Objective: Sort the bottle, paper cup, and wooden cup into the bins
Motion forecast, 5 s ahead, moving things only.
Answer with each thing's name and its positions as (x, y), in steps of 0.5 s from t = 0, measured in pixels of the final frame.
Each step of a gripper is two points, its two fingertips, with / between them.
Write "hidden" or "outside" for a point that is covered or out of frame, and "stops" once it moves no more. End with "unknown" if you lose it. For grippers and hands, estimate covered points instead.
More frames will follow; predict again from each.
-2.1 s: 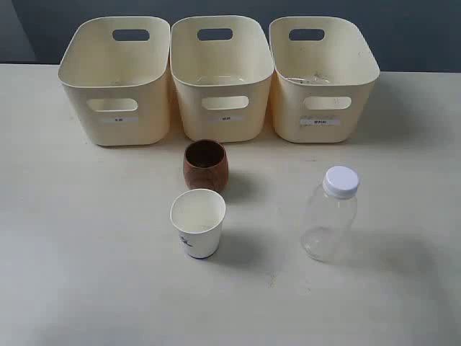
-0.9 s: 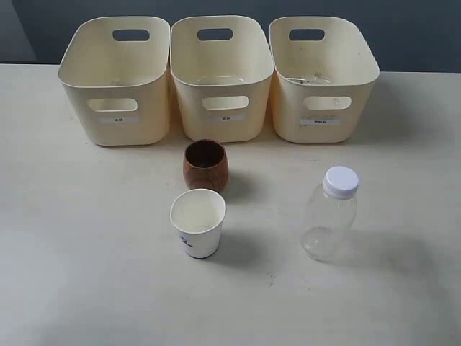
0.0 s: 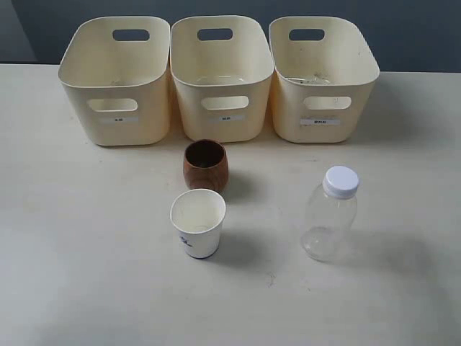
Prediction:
clear plastic bottle with white cap: (330, 214) (330, 214) (330, 214) (330, 214) (330, 214) (330, 214) (330, 214) (330, 214) (330, 214) (330, 214) (324, 191)
black robot gripper: outside outside outside outside outside (364, 158)/(382, 144) (313, 138)/(360, 118) (318, 167)/(364, 147) (314, 178)/(358, 159) (309, 190)/(351, 172) (308, 170)/(346, 154)

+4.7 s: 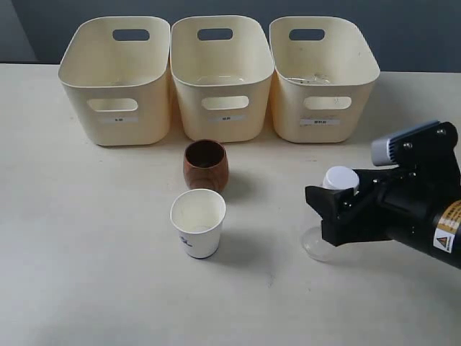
clear plastic bottle with white cap: (330, 214) (320, 175) (311, 136) (318, 89) (349, 29) (336, 33) (324, 47) (316, 74) (312, 80) stops
black robot gripper: (308, 195)/(348, 177) (308, 153)/(345, 138) (308, 111)/(343, 100) (314, 65)/(346, 56) (328, 12)/(356, 3) (305, 17)/(333, 7) (292, 23)/(318, 11) (293, 32)/(316, 13) (259, 43)/(281, 19) (237, 76)/(261, 47) (236, 132)/(261, 102)

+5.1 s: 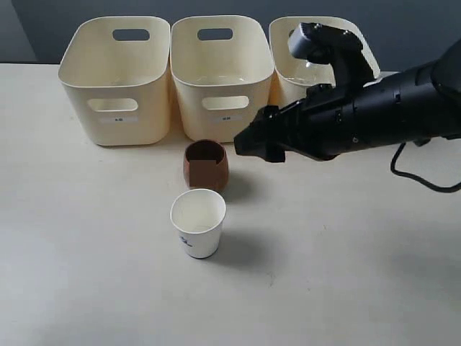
white paper cup: (198, 223) (198, 223) (198, 223) (198, 223) (198, 223) (198, 223) (197, 212) (194, 182) (199, 140) (208, 89) (217, 39)
black robot gripper: (236, 144)/(261, 114) (221, 163)/(242, 135) (205, 182)/(222, 155) (202, 198)/(217, 171) (196, 202)/(213, 182) (195, 204)/(212, 189) (193, 195)/(209, 184) (187, 168)/(201, 161) (186, 128)/(198, 124) (188, 81)/(200, 76) (190, 33)/(201, 29)

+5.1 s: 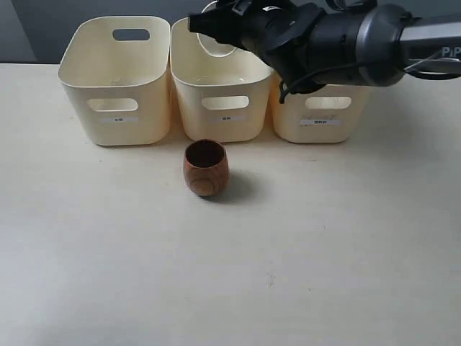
white paper cup: (219, 29) (218, 77) (218, 98) (218, 99) (218, 99) (218, 99) (218, 99) (218, 99) hidden hidden (218, 99)
brown wooden cup: (206, 168) (206, 168) (206, 168) (206, 168) (206, 168) (206, 168) (206, 168) (206, 168) (190, 149) (170, 125) (119, 57)
black robot gripper: (190, 23)/(202, 19) (179, 33)/(198, 20) (151, 31)/(173, 13) (161, 81)/(183, 97) (180, 123)/(204, 145) (180, 122)/(205, 144) (181, 134)/(208, 154) (180, 143)/(204, 159) (168, 125)/(188, 141) (152, 102)/(169, 118) (104, 45)/(124, 62)

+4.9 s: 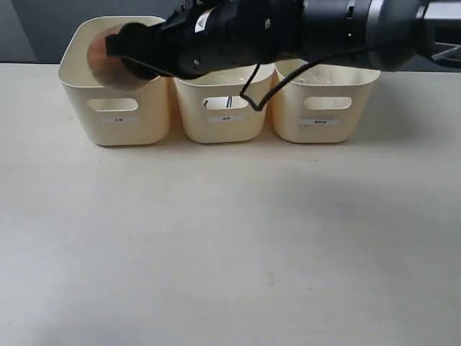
brown wooden cup: (121, 58) (111, 57) (100, 56) (104, 65) (118, 81) (132, 97) (135, 100) stops
black robot gripper: (107, 45)/(128, 63) (91, 42)/(110, 57) (75, 38)/(91, 51) (77, 29)/(101, 42) (92, 16)/(129, 29) (107, 3)/(157, 17) outside (318, 23)/(314, 4) (387, 98)/(389, 83) (385, 181)/(391, 167) (361, 227)/(368, 213)

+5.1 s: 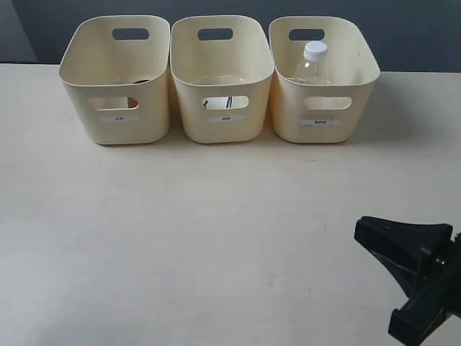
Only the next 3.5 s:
black robot gripper: (357, 235)/(364, 221) (382, 221)/(391, 208) (413, 210)/(422, 198) outside outside outside outside outside

